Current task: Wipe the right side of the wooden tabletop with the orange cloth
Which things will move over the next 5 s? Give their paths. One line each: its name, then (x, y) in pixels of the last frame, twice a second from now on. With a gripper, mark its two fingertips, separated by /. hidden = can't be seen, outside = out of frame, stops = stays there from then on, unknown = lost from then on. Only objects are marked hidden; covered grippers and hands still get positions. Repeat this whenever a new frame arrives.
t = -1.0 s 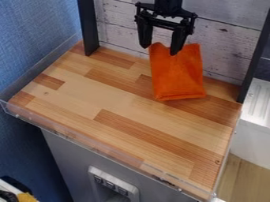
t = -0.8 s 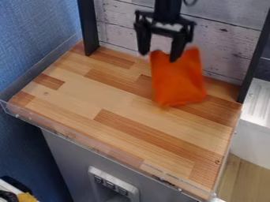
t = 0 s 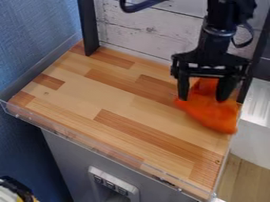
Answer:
orange cloth: (211, 105) (204, 119) (202, 134) (205, 141) (205, 141) (204, 139) (203, 136) (203, 133) (204, 135) (205, 137) (205, 140)
black robot gripper: (183, 100)/(221, 100) (181, 121)/(219, 118) (176, 135)/(214, 132) (175, 138)/(215, 135) (179, 137)/(218, 133) (181, 135)/(220, 131) (183, 132)/(220, 128) (182, 129)/(218, 126) (181, 132)/(217, 129) (181, 136)/(218, 132) (180, 140)/(219, 136)

